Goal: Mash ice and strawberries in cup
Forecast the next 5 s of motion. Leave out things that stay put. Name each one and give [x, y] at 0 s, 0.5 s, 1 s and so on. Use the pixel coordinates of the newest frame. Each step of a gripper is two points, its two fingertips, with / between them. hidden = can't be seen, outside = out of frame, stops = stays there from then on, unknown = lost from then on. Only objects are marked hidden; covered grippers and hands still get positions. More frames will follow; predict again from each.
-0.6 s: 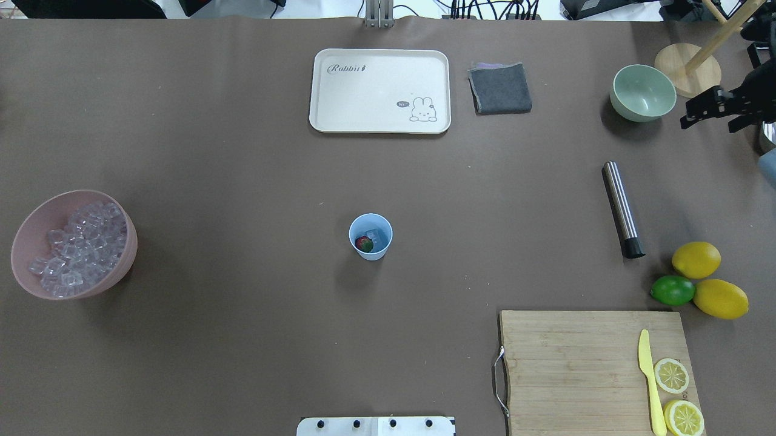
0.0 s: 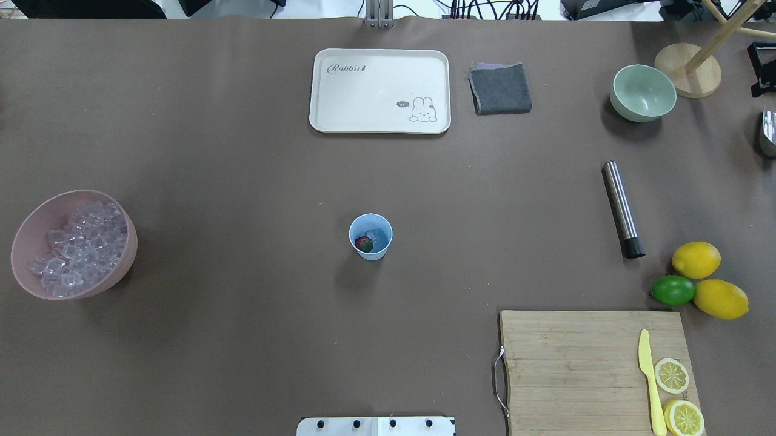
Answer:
robot's right gripper: [760, 95]/outside outside outside outside outside outside outside outside outside outside outside

